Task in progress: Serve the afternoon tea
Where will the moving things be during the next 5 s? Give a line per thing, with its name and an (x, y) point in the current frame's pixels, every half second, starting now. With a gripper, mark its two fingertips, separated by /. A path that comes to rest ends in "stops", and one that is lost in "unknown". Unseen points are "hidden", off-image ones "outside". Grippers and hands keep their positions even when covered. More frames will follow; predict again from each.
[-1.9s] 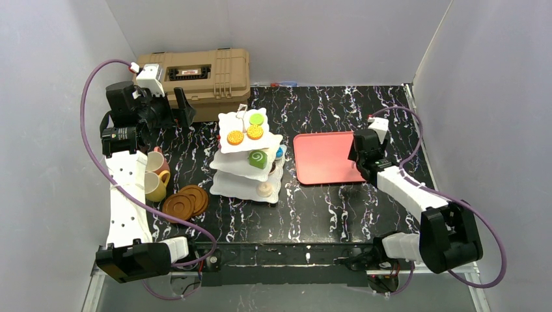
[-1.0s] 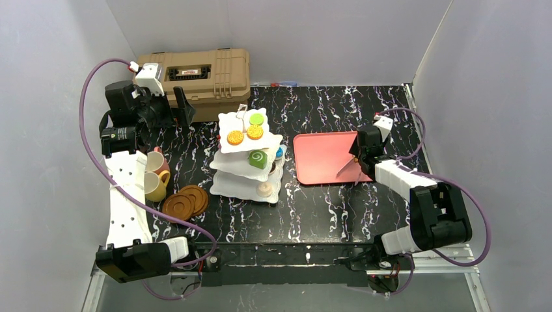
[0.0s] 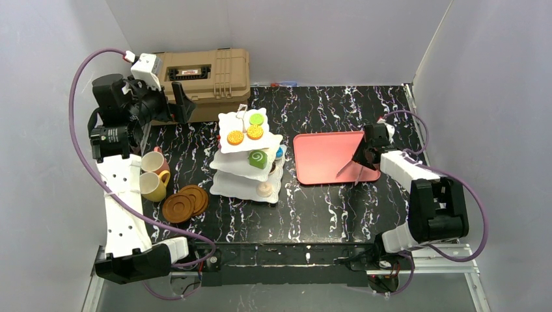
pink serving tongs: (352, 170) (352, 164) (366, 113) (363, 103) (362, 102) (360, 102) (360, 100) (349, 100) (349, 102) (347, 106) (346, 110)
robot's left gripper: (168, 98)/(196, 103) (176, 87)/(202, 97) (270, 87)/(285, 115) (329, 118)/(344, 139) (343, 112)/(354, 127) (340, 117)/(349, 132) (341, 123)/(345, 129) (326, 122)/(329, 130) (325, 120)/(327, 128) stops
robot's right gripper: (357, 159)/(366, 163) (360, 167)/(360, 167) (369, 114)/(369, 114) (363, 104)/(363, 104) (361, 103)/(361, 103) (356, 105)/(356, 105) (352, 104)/(358, 104) (334, 119)/(350, 119) (332, 113)/(344, 113) (331, 102)/(341, 105) (334, 102)/(342, 104)

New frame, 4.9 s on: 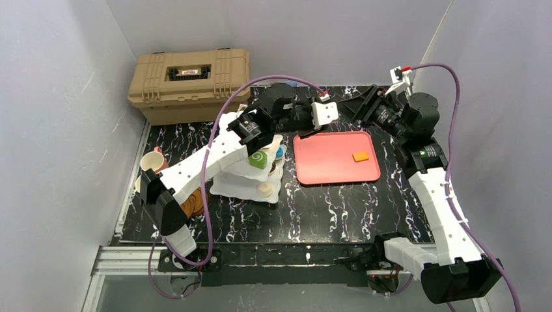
orange rectangular biscuit: (361, 157) (361, 157) (361, 157) (361, 157) (361, 157) (361, 157) (361, 157) (360, 157) (337, 162) (297, 170) (273, 183)
robot's left gripper: (328, 118)/(330, 126) (327, 107)/(333, 138) (300, 96)/(314, 124) (261, 81)/(285, 104) (260, 87)/(284, 108) (259, 85)/(283, 107) (258, 85)/(283, 106) (259, 83)/(283, 104) (248, 81)/(273, 101) (215, 80)/(243, 93) (209, 82)/(238, 95)
robot's right gripper: (334, 103)/(342, 105) (339, 106)/(347, 107) (355, 134)/(362, 135) (365, 139)/(374, 141) (361, 140)/(376, 142) (360, 144)/(375, 146) (360, 143)/(375, 145) (361, 143)/(371, 144) (356, 139)/(367, 140) (300, 150)/(310, 147) (268, 172)/(278, 167)

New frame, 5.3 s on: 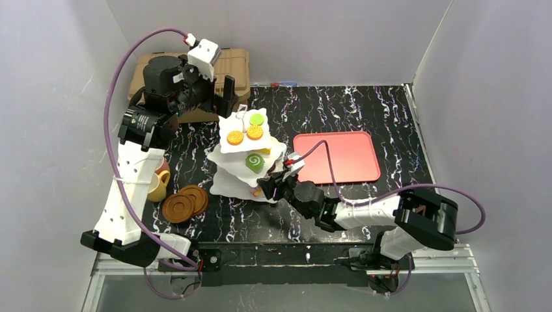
pink serving tongs: hidden hidden hidden (271, 219) (270, 219) (278, 204) (313, 168) (335, 158) (348, 159) (356, 159) (364, 159)
pink tray: (336, 158) (336, 158) (336, 158) (336, 158) (336, 158) (336, 158) (336, 158) (336, 158) (336, 158) (344, 158) (354, 158)
robot's left gripper: (210, 83)/(238, 97) (212, 85)/(240, 100) (214, 85)/(241, 100) (216, 86)/(243, 101) (217, 86)/(244, 102) (220, 93)/(245, 109) (224, 96)/(248, 113) (228, 101)/(250, 118) (229, 102)/(251, 120) (234, 110)/(253, 127) (236, 109)/(252, 124)
robot's right gripper: (259, 178)/(268, 173) (258, 179)/(270, 174) (259, 177)/(272, 170) (279, 177)/(284, 175) (278, 220)/(287, 211) (286, 210)/(286, 210) (314, 184)/(314, 184) (341, 157)/(341, 157) (346, 150)/(362, 153) (371, 156)/(371, 156) (396, 161)/(396, 161)

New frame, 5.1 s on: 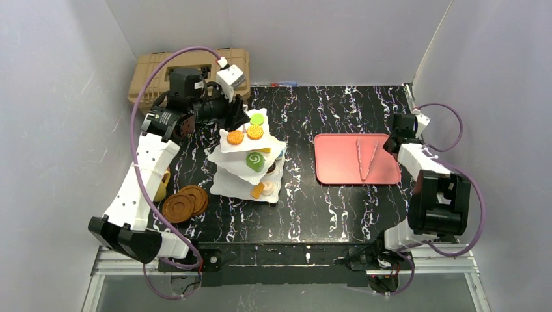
orange rectangular biscuit: (257, 190) (261, 188) (277, 178) (287, 168) (290, 161) (294, 157) stops
white three-tier cake stand: (248, 158) (250, 155) (263, 146) (275, 137) (279, 130) (284, 125) stops
brown wooden coaster: (192, 199) (192, 199) (192, 199) (192, 199) (192, 199) (192, 199) (192, 199) (192, 199) (192, 199) (192, 199) (210, 192)
brown wooden coaster: (178, 208) (178, 208) (178, 208) (178, 208) (178, 208) (178, 208) (178, 208) (178, 208) (178, 208) (178, 207) (190, 200)
robot's left gripper: (243, 112)/(250, 119) (251, 111)/(252, 111) (264, 100)/(265, 101) (278, 91)/(279, 92) (286, 86)/(287, 87) (293, 80)/(294, 80) (270, 65)/(288, 87) (175, 94)/(201, 108) (144, 121)/(169, 125) (135, 122)/(161, 125) (142, 123)/(166, 130)
robot's right gripper: (393, 149)/(393, 149) (369, 135)/(369, 135) (364, 138)/(364, 138) (362, 138)/(362, 138) (362, 140)/(362, 140) (362, 141)/(362, 141) (333, 145)/(340, 146) (243, 188)/(261, 177) (194, 196)/(209, 180) (186, 197)/(200, 182) (221, 188)/(233, 177)

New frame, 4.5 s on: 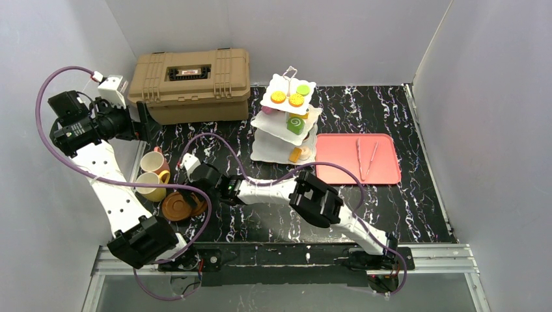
brown wooden coaster: (192, 199) (211, 191) (237, 190) (237, 190) (240, 191) (257, 193) (281, 196) (287, 196) stops
brown wooden coaster: (178, 207) (191, 200) (191, 200) (191, 200) (191, 200) (191, 200) (191, 200) (196, 200) (202, 199) (219, 197) (232, 196)
robot's left gripper: (135, 122)/(161, 125) (143, 124)/(167, 131) (156, 131)/(176, 143) (177, 159)/(188, 179) (188, 175)/(190, 199) (197, 173)/(197, 198) (207, 171)/(203, 195) (206, 169)/(201, 193) (215, 172)/(208, 195) (238, 172)/(232, 195) (259, 168)/(258, 192)
robot's right gripper: (186, 197)/(200, 182) (223, 188)/(235, 177) (257, 185)/(269, 175) (268, 180)/(278, 173) (248, 187)/(252, 184) (265, 188)/(267, 186) (301, 196)/(305, 194) (306, 191)/(310, 189) (305, 189)/(309, 188) (306, 187)/(310, 185) (311, 188)/(316, 186)

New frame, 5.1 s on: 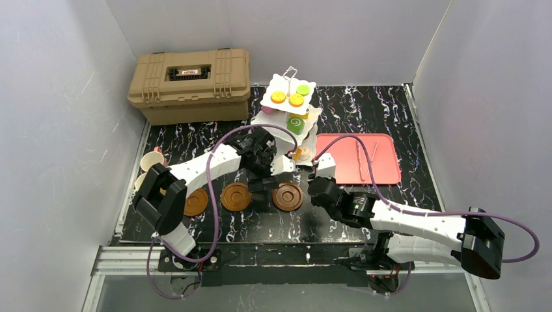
brown wooden coaster: (235, 196) (235, 196) (237, 196) (248, 196) (254, 196) stops
pink mug: (155, 163) (155, 163) (155, 163) (155, 163) (162, 163) (190, 163) (222, 168) (224, 176) stops
robot's left gripper: (259, 166)/(260, 191) (197, 150)/(213, 168) (134, 151)/(153, 156) (131, 153)/(149, 156) (151, 162)/(154, 162) (186, 157)/(187, 157) (216, 162)/(216, 163) (223, 168)/(223, 169) (235, 157)/(228, 179) (212, 146)/(222, 167) (184, 151)/(202, 162)
robot's right gripper: (311, 188)/(316, 186) (276, 188)/(283, 185) (241, 192)/(247, 186) (260, 195)/(265, 190) (257, 190)/(265, 183) (250, 183)/(266, 172) (245, 180)/(263, 168) (255, 187)/(273, 176) (254, 192)/(270, 180) (249, 186)/(262, 170) (238, 180)/(243, 162)

